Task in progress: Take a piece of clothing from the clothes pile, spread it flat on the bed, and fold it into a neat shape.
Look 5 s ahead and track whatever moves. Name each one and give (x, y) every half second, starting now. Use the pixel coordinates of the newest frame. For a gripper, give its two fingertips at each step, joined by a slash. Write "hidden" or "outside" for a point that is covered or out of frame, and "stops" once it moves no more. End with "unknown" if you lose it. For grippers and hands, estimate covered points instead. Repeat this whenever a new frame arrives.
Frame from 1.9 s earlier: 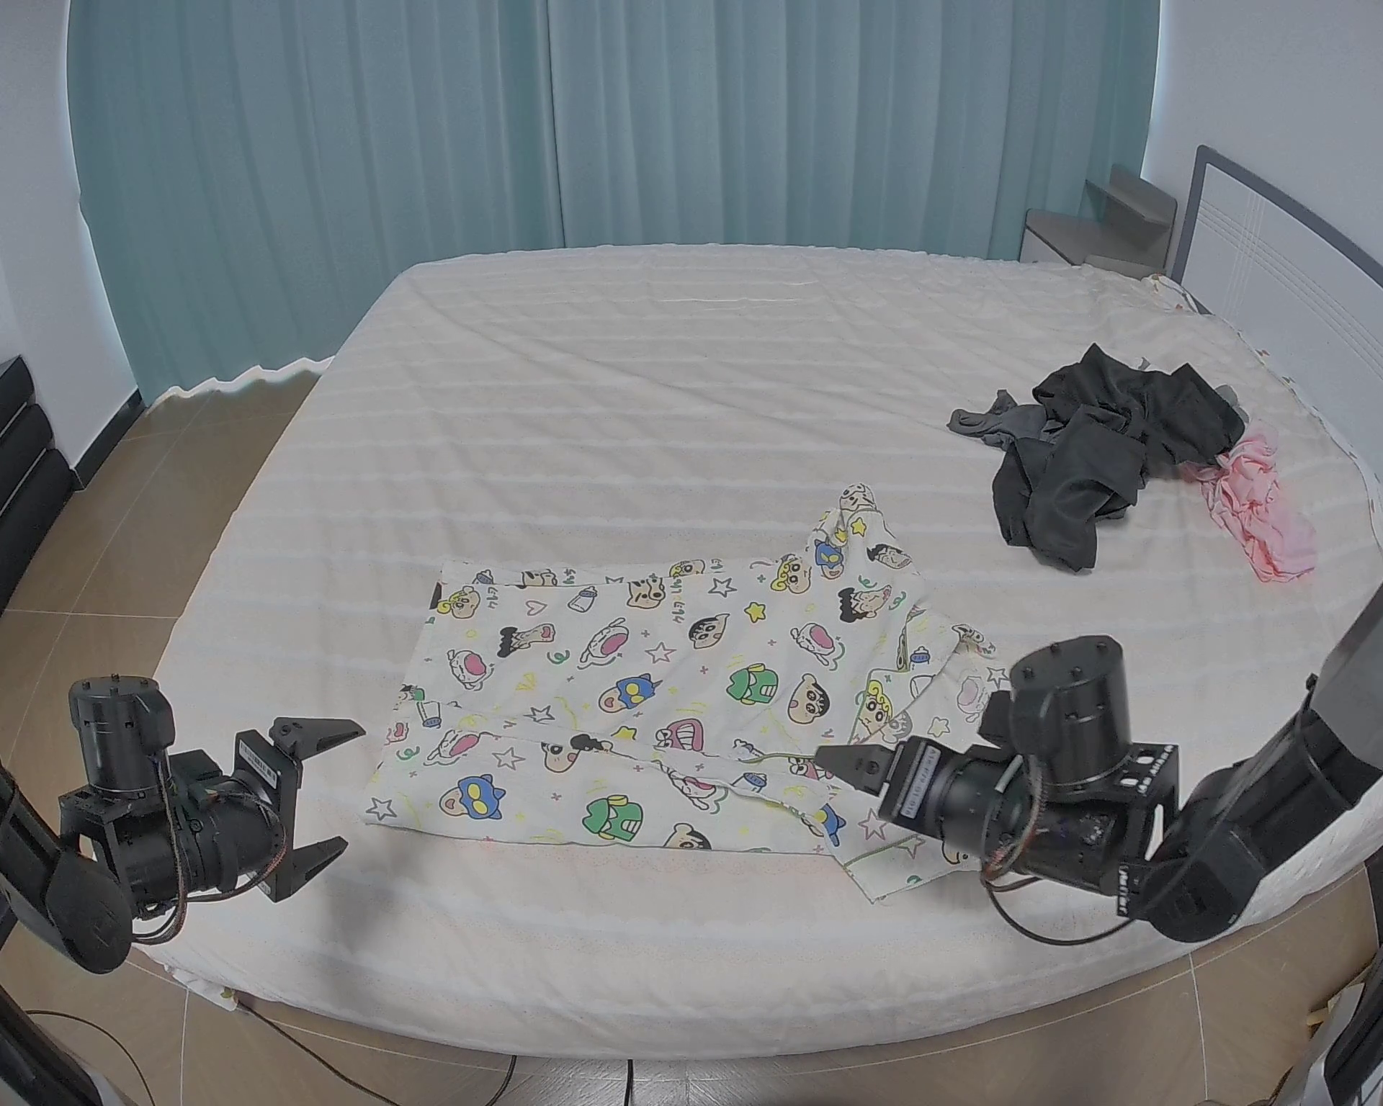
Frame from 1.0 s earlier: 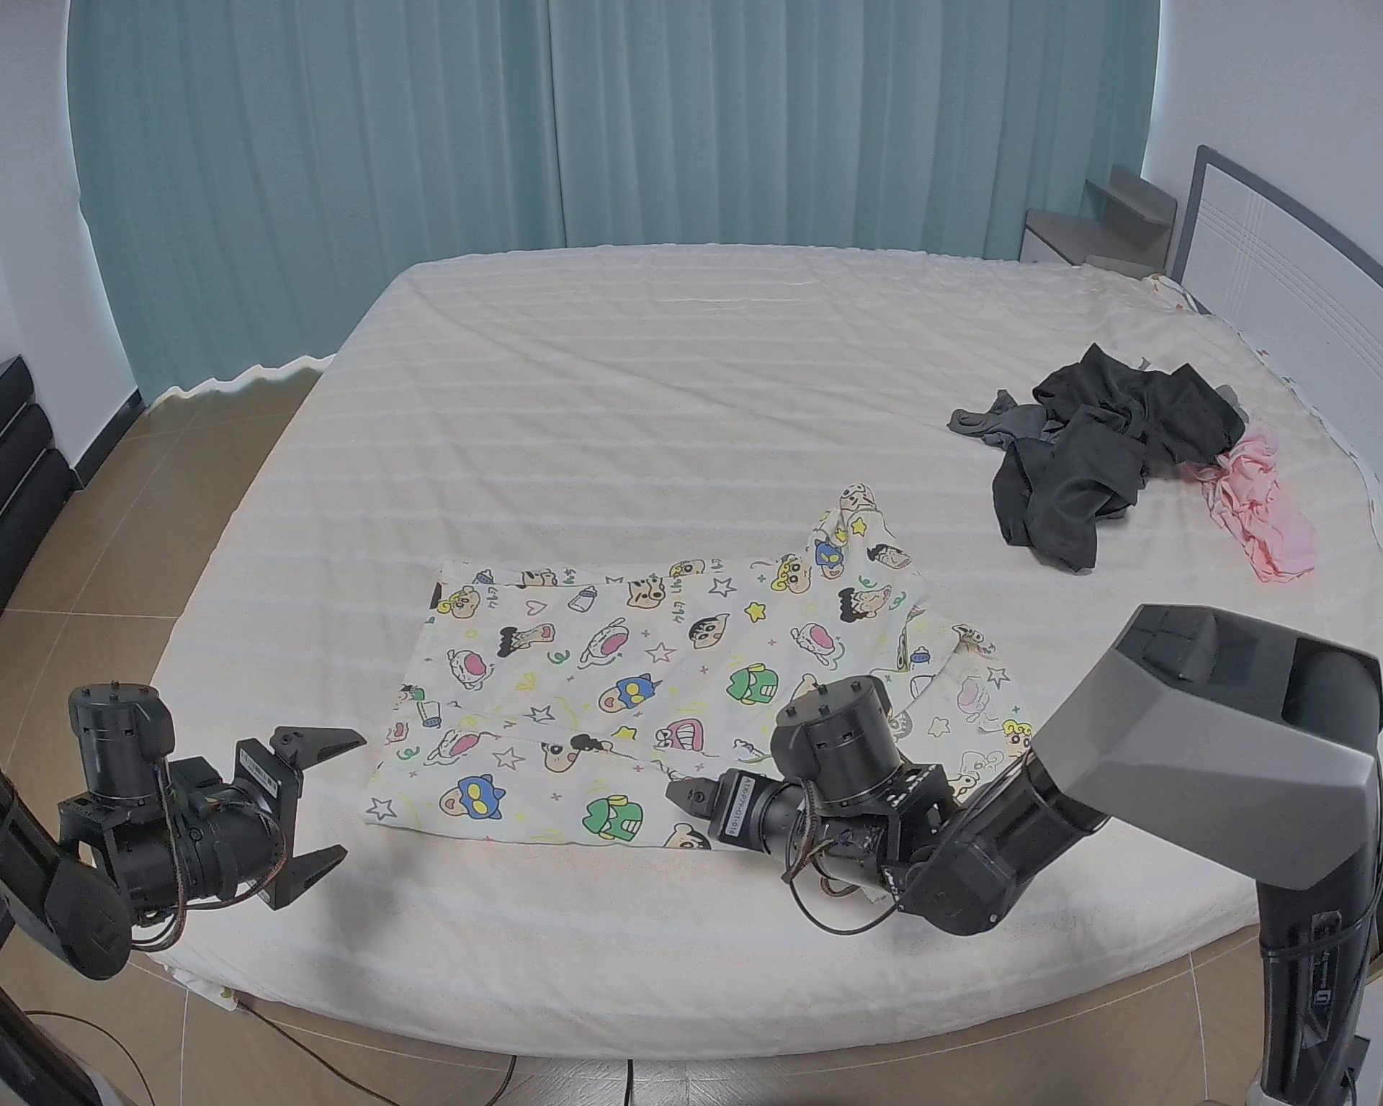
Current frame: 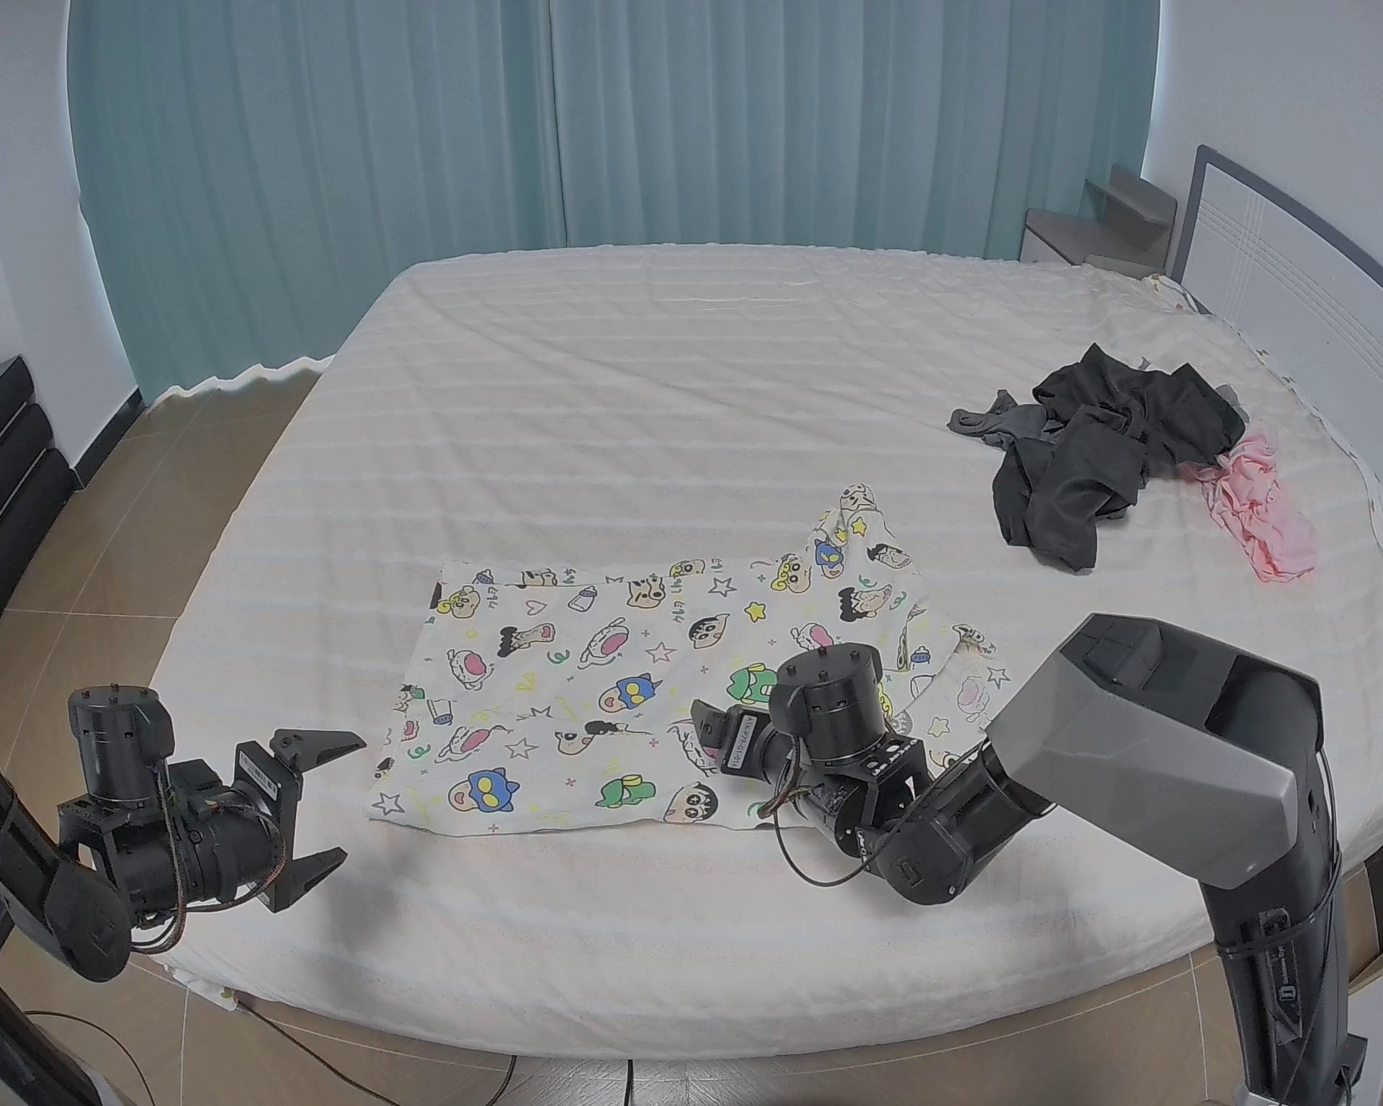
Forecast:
white cartoon-print shirt: (709, 702) (709, 703) (709, 703) (709, 704) (709, 727) (712, 760) stops
robot's left gripper: (338, 847)/(352, 741) (340, 847)/(354, 741) (336, 848)/(360, 750) (329, 848)/(354, 751) (335, 851)/(360, 755) (335, 852)/(361, 755) (337, 853)/(362, 757) (349, 859)/(373, 761) stops
robot's right gripper: (700, 693)/(797, 715) (697, 734)/(796, 749) (687, 738)/(790, 751) (769, 749)/(873, 770) (1007, 755)/(1086, 772) (1060, 784)/(1136, 793) (989, 838)/(1063, 867) (961, 862)/(1031, 893) (999, 885)/(1003, 886) (983, 885)/(986, 886) (966, 878)/(1016, 900)

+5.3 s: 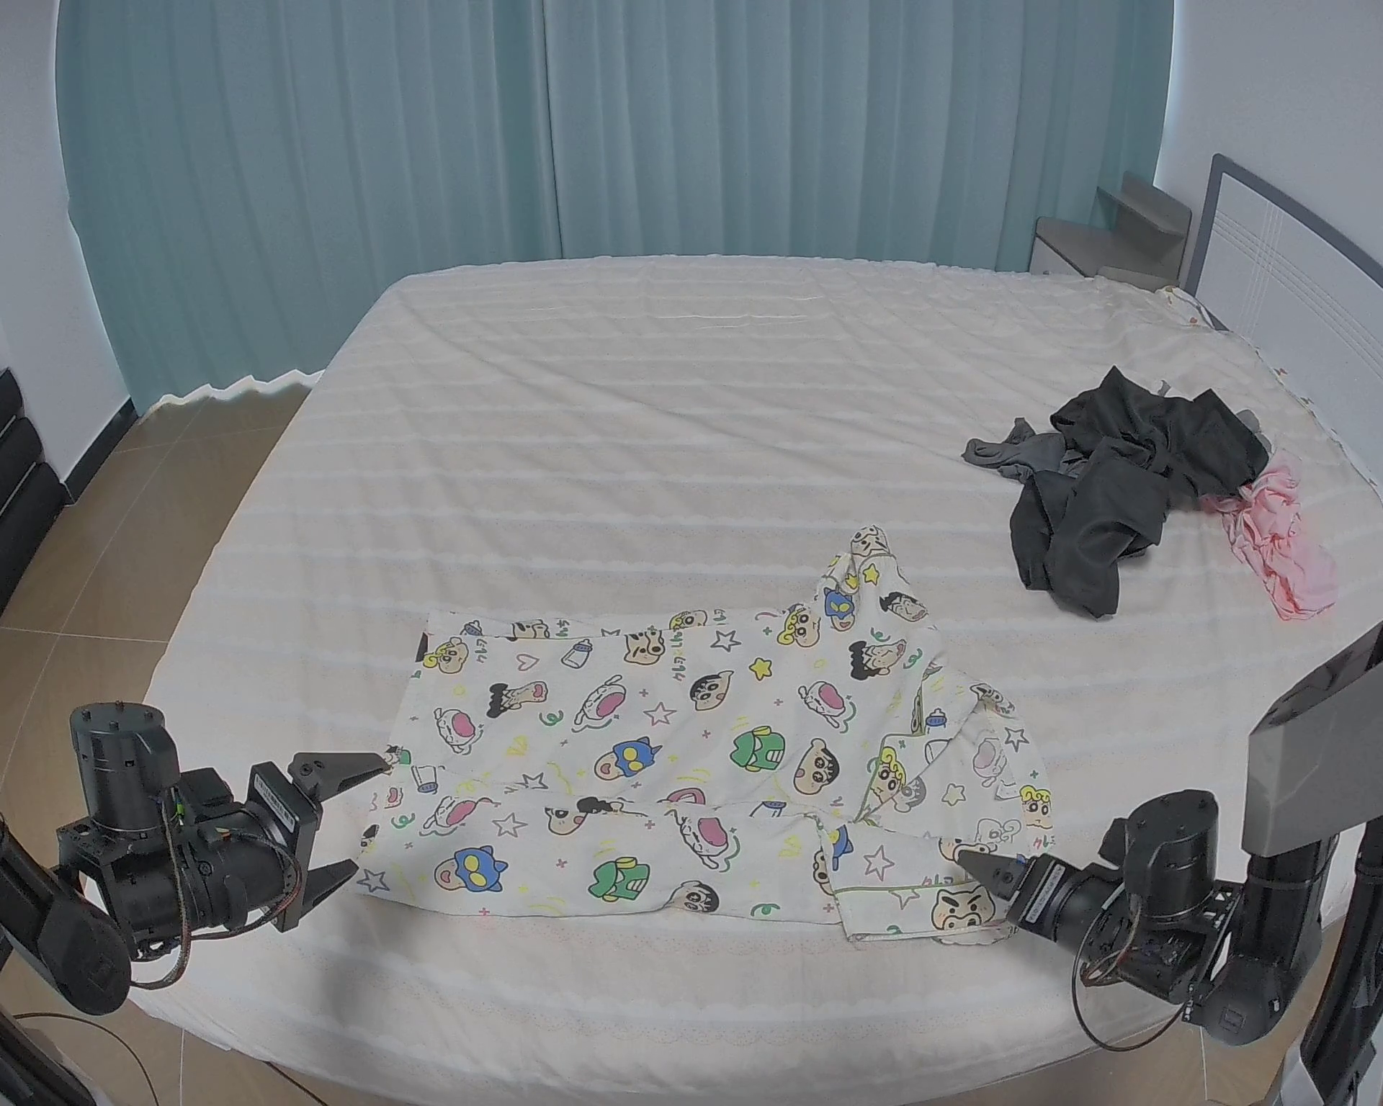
white cartoon-print shirt: (713, 767) (713, 806) (713, 823) (713, 841) stops
robot's left gripper: (352, 861)/(377, 763) (350, 861)/(375, 763) (349, 860)/(376, 763) (331, 758)/(388, 695) (358, 714)/(434, 692) (393, 733)/(464, 710) (417, 739)/(488, 712) (445, 722)/(453, 719) (433, 683)/(436, 682) (414, 661)/(417, 659) (406, 647)/(409, 645)
robot's right gripper: (966, 847)/(1038, 883) (1003, 793)/(1070, 833) (1005, 788)/(1072, 829) (999, 793)/(1067, 833) (995, 797)/(1063, 837) (981, 814)/(1052, 851) stops

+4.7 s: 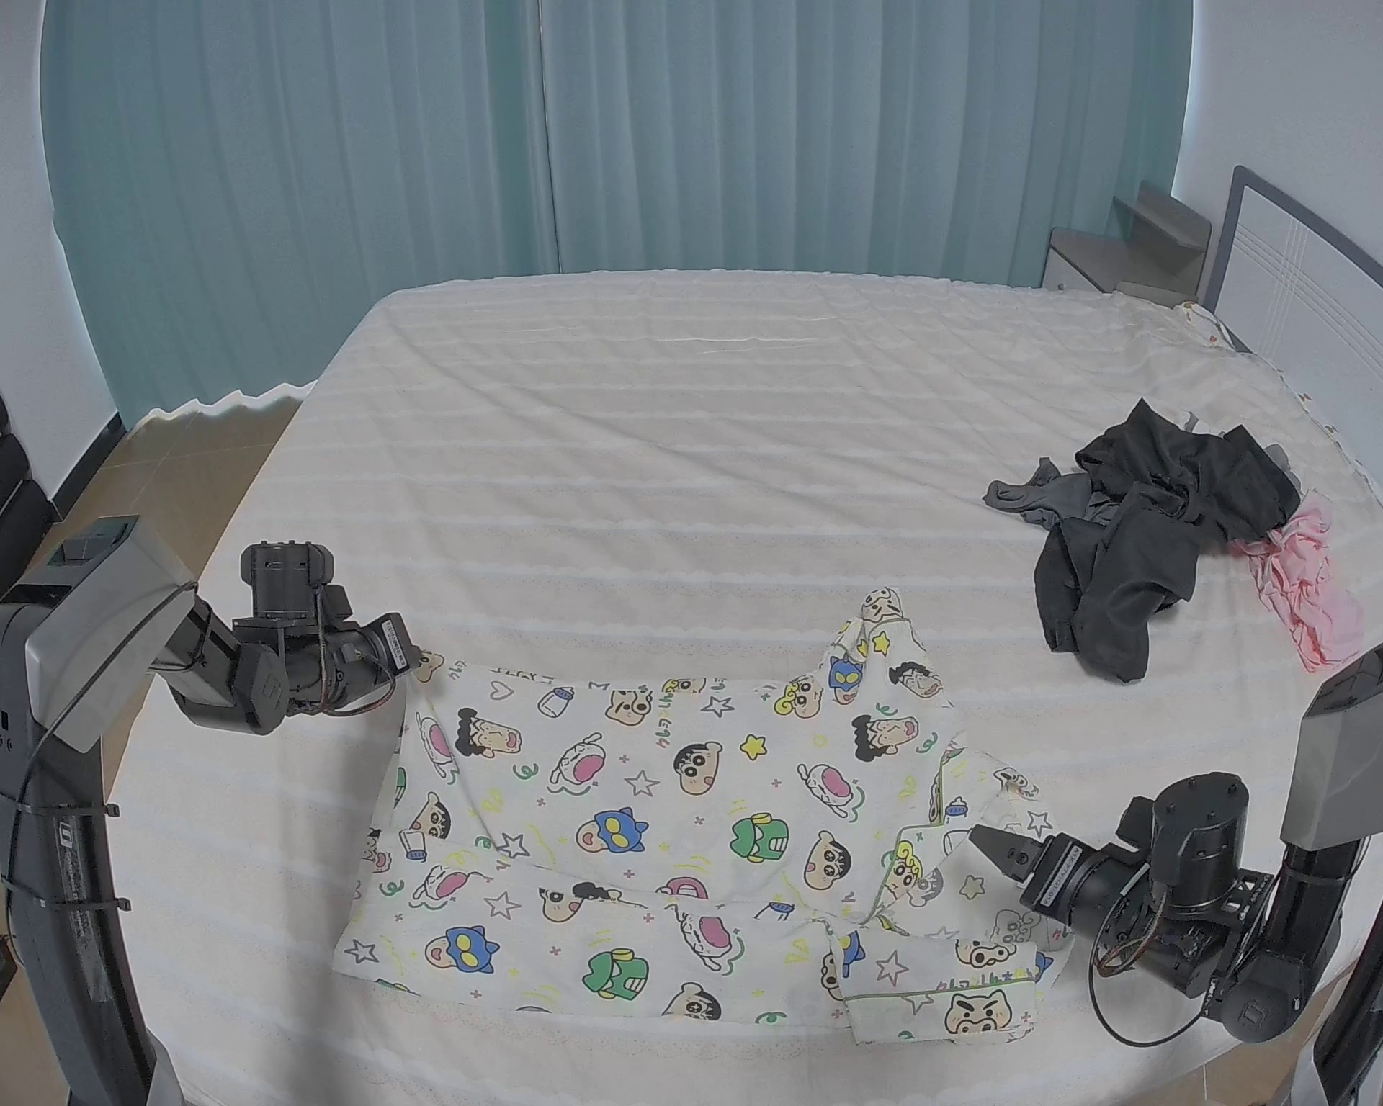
robot's left gripper: (407, 649)/(410, 648) (405, 648)/(408, 646) (374, 668)/(437, 626) (388, 678)/(450, 641) (422, 677)/(449, 665) (428, 674)/(431, 673) (418, 667)/(421, 666) (429, 651)/(432, 649) (422, 652)/(425, 650) (407, 646)/(410, 644) (397, 637)/(400, 635)
robot's right gripper: (979, 820)/(1050, 857) (979, 820)/(1050, 857) (979, 822)/(1050, 858) (978, 823)/(1049, 859) (983, 782)/(1052, 818) (964, 639)/(1033, 684) (905, 620)/(978, 659) (878, 641)/(947, 678) (897, 664)/(900, 666) (921, 626)/(924, 629) (934, 624)/(940, 629)

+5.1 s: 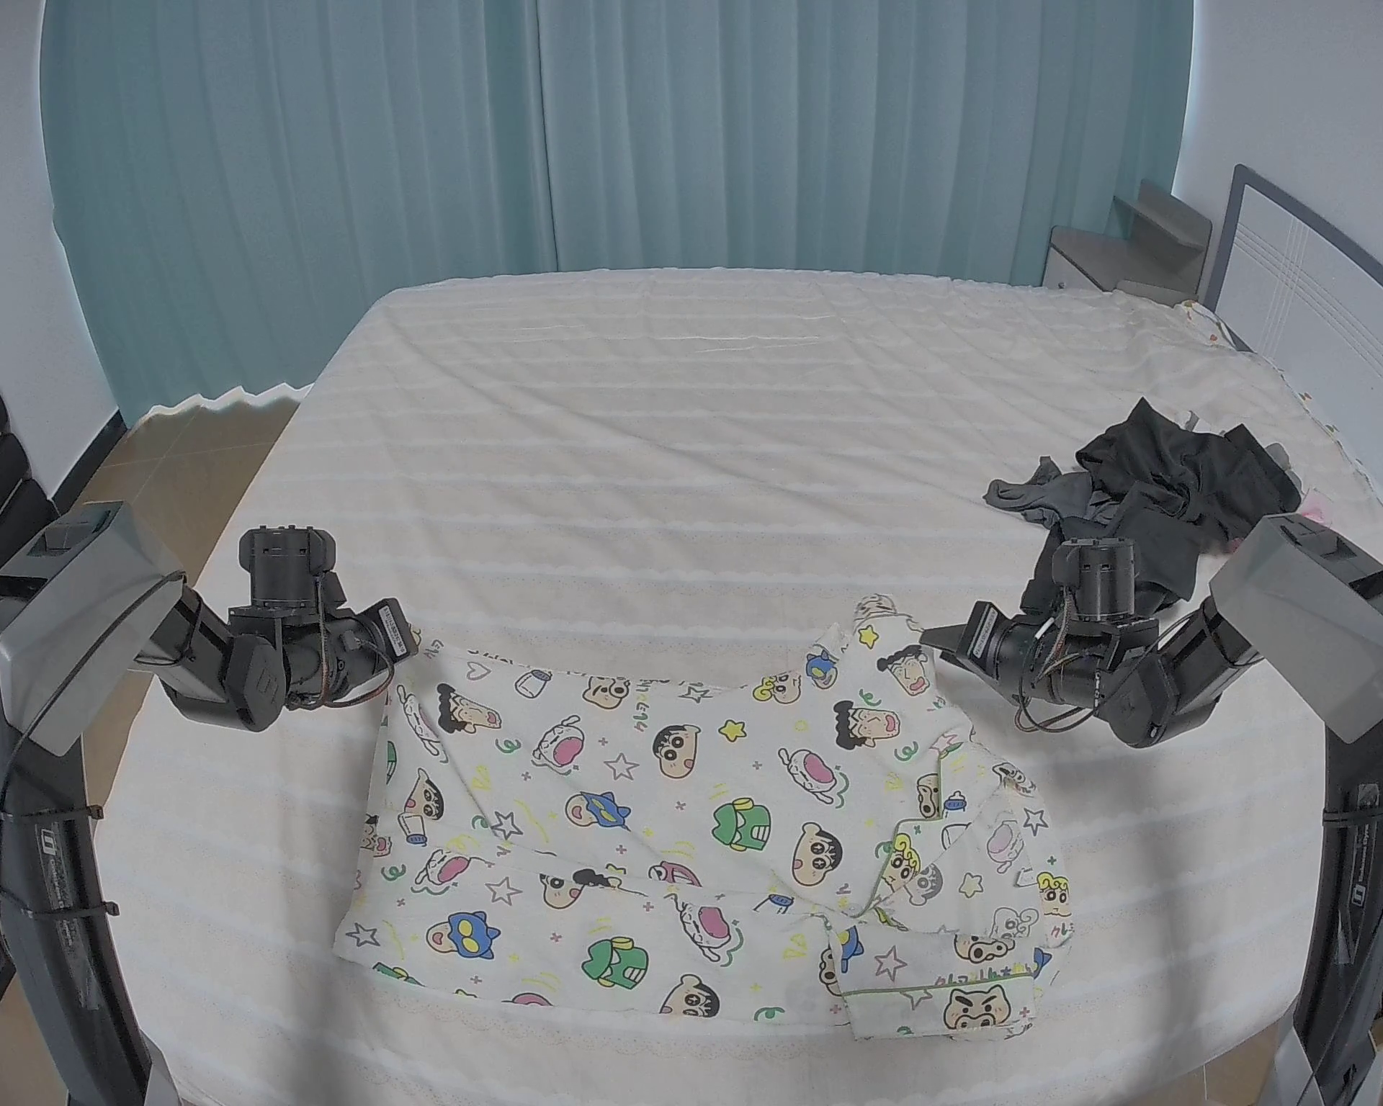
white cartoon-print shirt: (700, 836) (700, 836) (700, 837) (700, 843) (700, 854) (700, 866) (703, 886) (706, 901) stops
robot's left gripper: (397, 636)/(400, 635) (397, 637)/(400, 635) (398, 645)/(401, 643) (390, 645)/(393, 643) (386, 654)/(389, 652) (379, 668)/(383, 666) (370, 715)/(373, 714) (380, 775)/(384, 775) (358, 836)/(423, 823) (319, 811)/(382, 774) (321, 792)/(371, 738)
robot's right gripper: (923, 627)/(942, 642) (869, 647)/(929, 682) (875, 686)/(880, 688) (912, 668)/(915, 670) (930, 682)/(932, 684) (948, 709)/(950, 710) (963, 784)/(965, 784) (964, 860)/(966, 859) (948, 904)/(994, 895) (978, 886)/(1027, 874) (1028, 782)/(1088, 796)

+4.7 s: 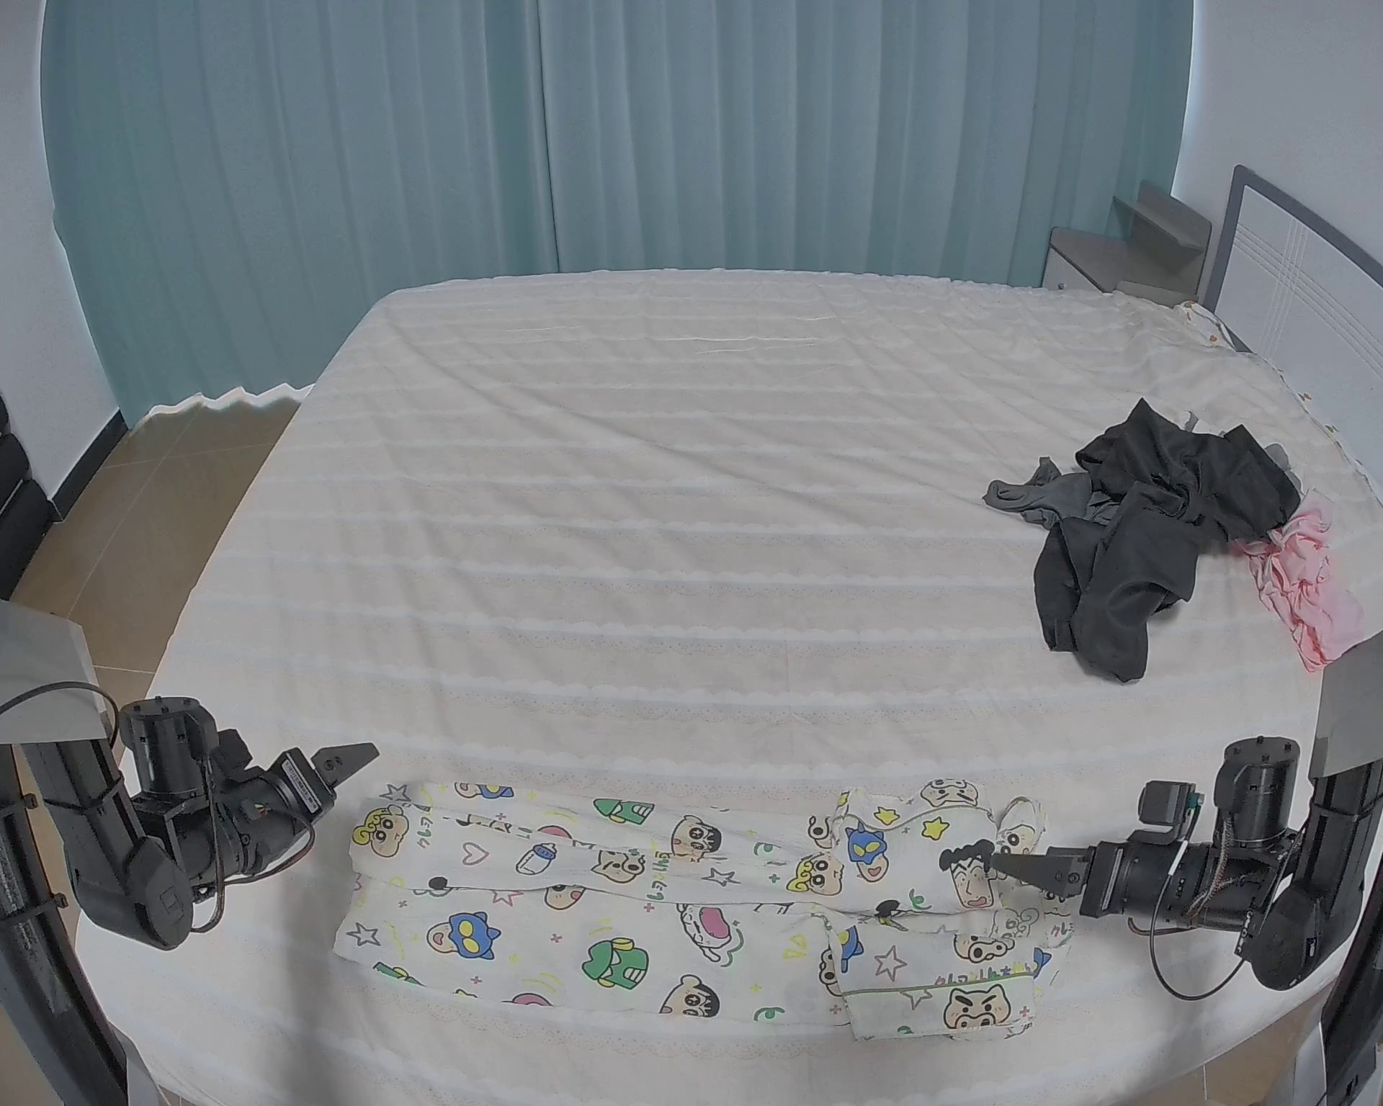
white cartoon-print shirt: (707, 905) (707, 905) (707, 905) (707, 905) (704, 899) (698, 890) (694, 882) (691, 876) (694, 882) (698, 893) (699, 896)
robot's left gripper: (314, 799)/(366, 748) (337, 799)/(389, 748) (377, 832)/(436, 789) (385, 808)/(387, 806) (370, 753)/(373, 751) (366, 710)/(369, 708) (368, 674)/(370, 672) (375, 635)/(378, 634) (371, 663)/(374, 662) (358, 750)/(361, 750) (332, 815)/(334, 816)
robot's right gripper: (996, 851)/(1049, 846) (1073, 728)/(1136, 756) (1123, 670)/(1180, 714) (1110, 676)/(1166, 721) stops

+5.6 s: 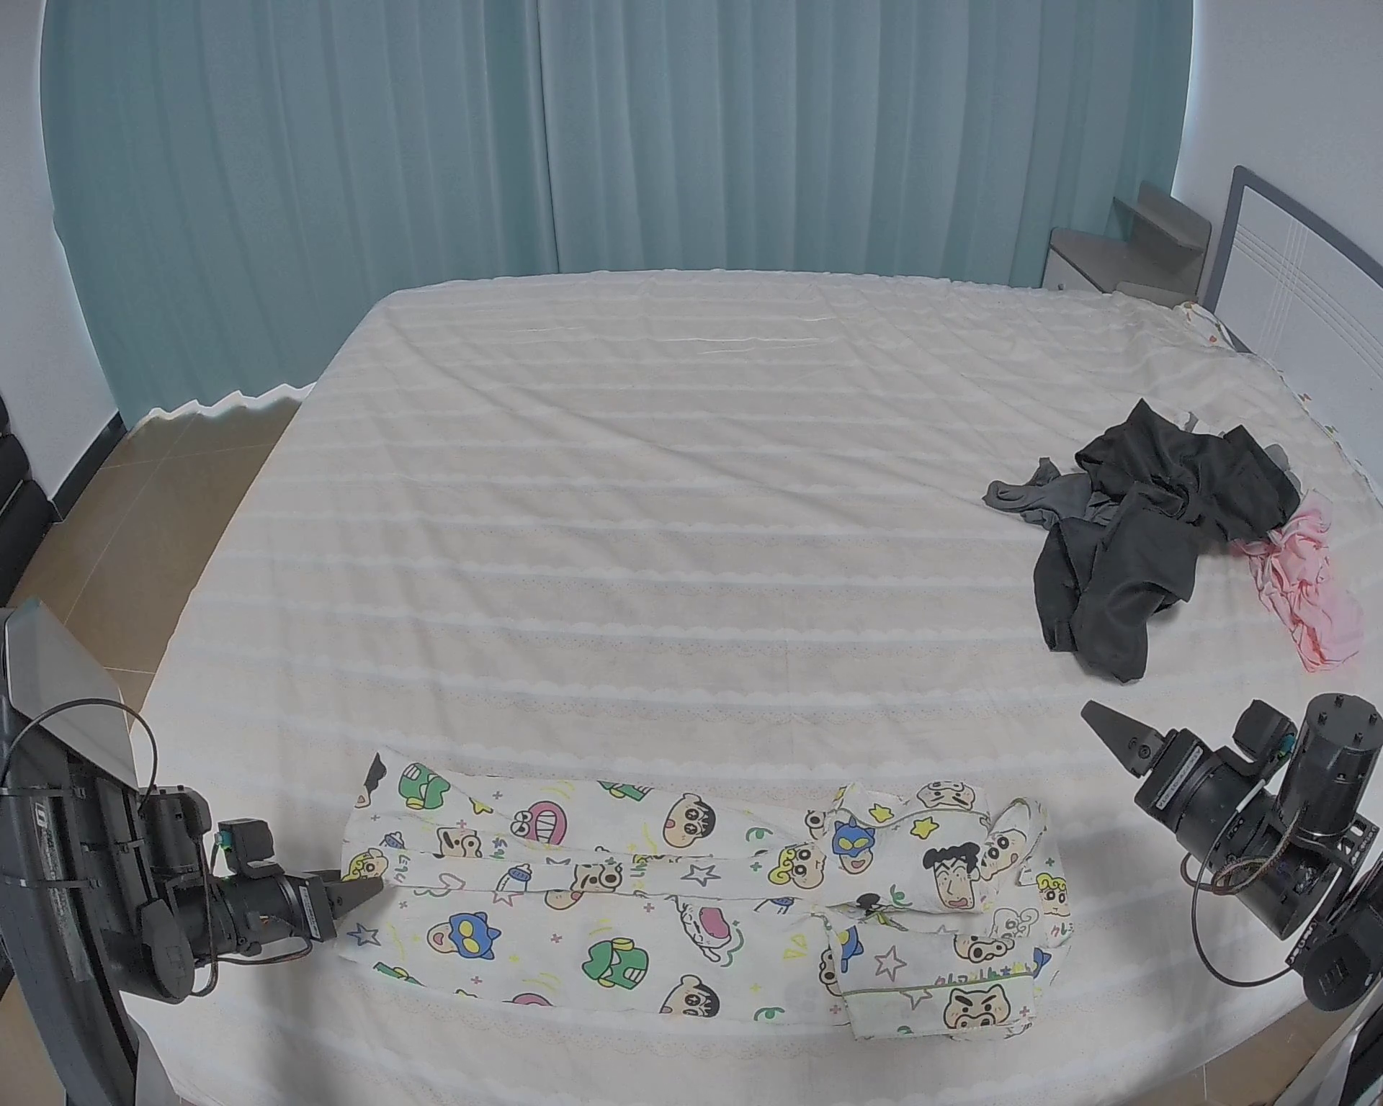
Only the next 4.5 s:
robot's left gripper: (337, 873)/(371, 878) (308, 848)/(357, 820) (299, 805)/(321, 741) stops
robot's right gripper: (1094, 697)/(1148, 744) (1021, 723)/(1085, 765) (916, 737)/(994, 769) (902, 811)/(962, 818) (939, 821)/(943, 821) (941, 780)/(945, 780) (947, 815)/(951, 815) (926, 842)/(1005, 836) (911, 795)/(1000, 785) (858, 840)/(946, 838)

